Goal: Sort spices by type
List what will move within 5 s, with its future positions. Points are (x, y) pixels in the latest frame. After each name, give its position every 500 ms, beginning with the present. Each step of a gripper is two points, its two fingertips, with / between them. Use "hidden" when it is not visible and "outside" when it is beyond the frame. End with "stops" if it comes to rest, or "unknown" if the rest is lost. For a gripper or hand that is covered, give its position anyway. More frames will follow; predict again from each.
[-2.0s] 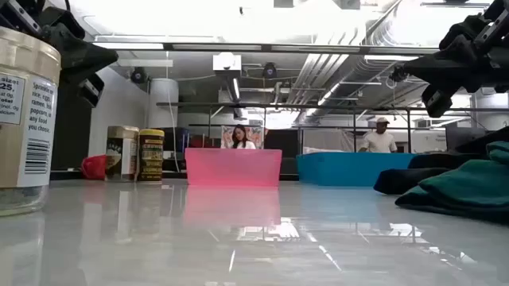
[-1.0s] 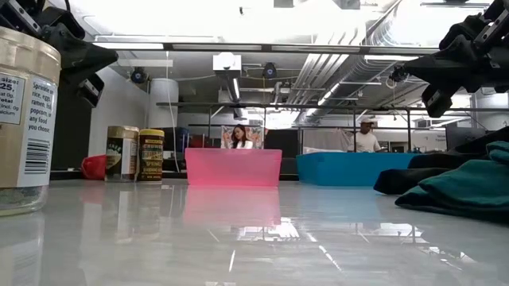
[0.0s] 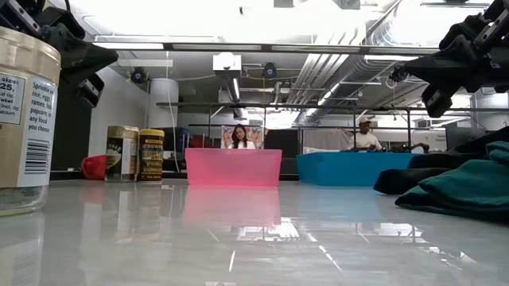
robot's right gripper: (405, 69)/(405, 69) (405, 69)/(405, 69) (405, 69)/(405, 69) (405, 69)/(405, 69) (405, 69)/(405, 69) (405, 69)/(405, 69) (405, 69)/(405, 69) (407, 13)/(407, 13) outside/(432, 24) outside outside

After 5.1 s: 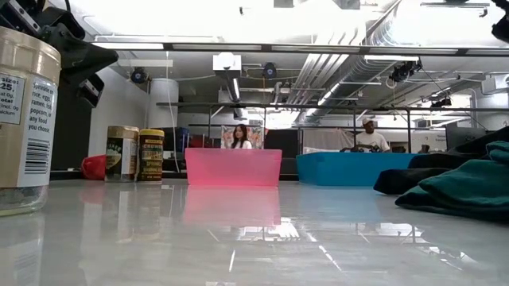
tan-lidded seasoning jar with dark label: hidden hidden hidden hidden hidden hidden hidden hidden hidden (379, 100) (385, 140)
robot's right gripper: outside outside outside outside outside outside outside outside outside/(439, 19) (377, 97)/(399, 95) (385, 135)/(399, 130)

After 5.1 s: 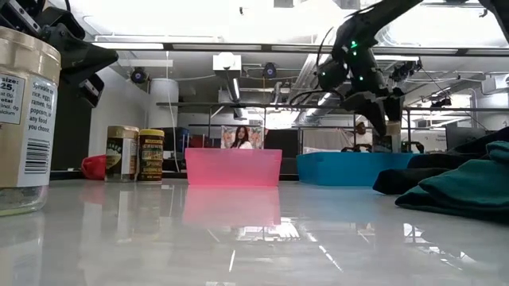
tan-lidded seasoning jar with dark label: (387, 148) (399, 152) (409, 158) stops
robot's left gripper: (115, 59)/(115, 58) (115, 58)/(115, 58) (115, 58)/(115, 58) (115, 59)/(115, 59) (115, 58)/(115, 58) (117, 38)/(117, 38) (138, 19)/(137, 4) (115, 92)/(132, 89) (113, 118)/(132, 119) (118, 125)/(138, 124) (112, 136)/(132, 136)
robot's right gripper: (387, 135)/(400, 131) (404, 143)/(415, 141) (409, 145)/(419, 144) (413, 138)/(420, 139) (348, 97)/(364, 106) (264, 9)/(273, 40) outside/(265, 31) (267, 8)/(274, 40) (277, 14)/(282, 45) stops

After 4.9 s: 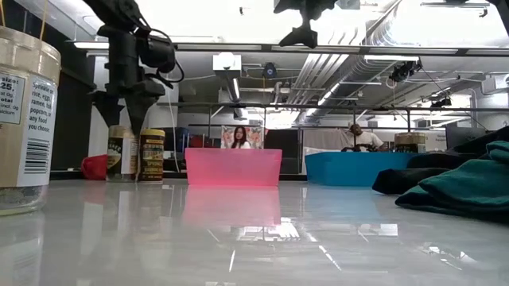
tan-lidded seasoning jar with dark label: (122, 154) (123, 154) (118, 135) (160, 85) (226, 85) (288, 101) (328, 121) (336, 137) (335, 141) stops
robot's left gripper: (115, 134)/(134, 134) (110, 138)/(123, 138) (94, 124)/(106, 123) (140, 73)/(150, 63) (223, 90)/(231, 81) (293, 99)/(302, 90) (312, 124)/(322, 117) (316, 134)/(327, 130) (315, 141)/(325, 139) stops
robot's right gripper: (275, 13)/(280, 44) (275, 13)/(280, 44) outside/(276, 33) outside/(292, 18) outside/(318, 21) (336, 42)/(354, 56) (351, 100)/(370, 105) (346, 125)/(349, 126) (346, 138)/(346, 138) (345, 141)/(345, 141) (338, 145)/(338, 145)

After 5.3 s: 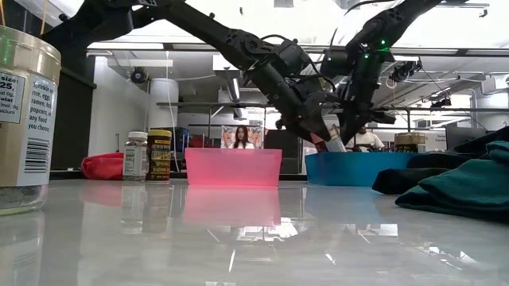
tan-lidded seasoning jar with dark label: (331, 143) (334, 156) (334, 157) (334, 157) (334, 157) (334, 157) (335, 157) (358, 157) (374, 158) (383, 158) (383, 158)
robot's left gripper: (317, 143)/(328, 140) (311, 146)/(324, 143) (289, 125)/(299, 123) (274, 61)/(274, 61) (214, 14)/(214, 14) (201, 11)/(201, 11) (201, 11)/(201, 11) (201, 11)/(201, 11) (201, 12)/(201, 12) (200, 16)/(200, 16) (186, 3)/(186, 3)
robot's right gripper: (341, 145)/(341, 145) (350, 145)/(350, 145) (341, 118)/(341, 118) (317, 112)/(317, 112) (305, 125)/(305, 125) (306, 135)/(306, 135) (314, 140)/(314, 140) (344, 139)/(344, 139) (367, 134)/(367, 134) (357, 136)/(357, 136) (305, 92)/(305, 92)

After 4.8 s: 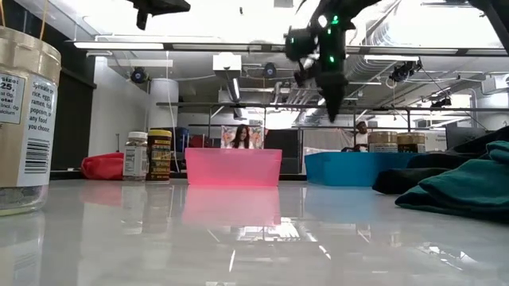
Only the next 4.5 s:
robot's left gripper: (190, 8)/(190, 8) (190, 4)/(190, 4) outside outside outside (59, 28)/outside (66, 65)/outside (56, 80)/outside (47, 55)/outside (72, 76)/outside
robot's right gripper: (329, 122)/(329, 122) (284, 44)/(284, 44) outside outside outside outside outside outside stops

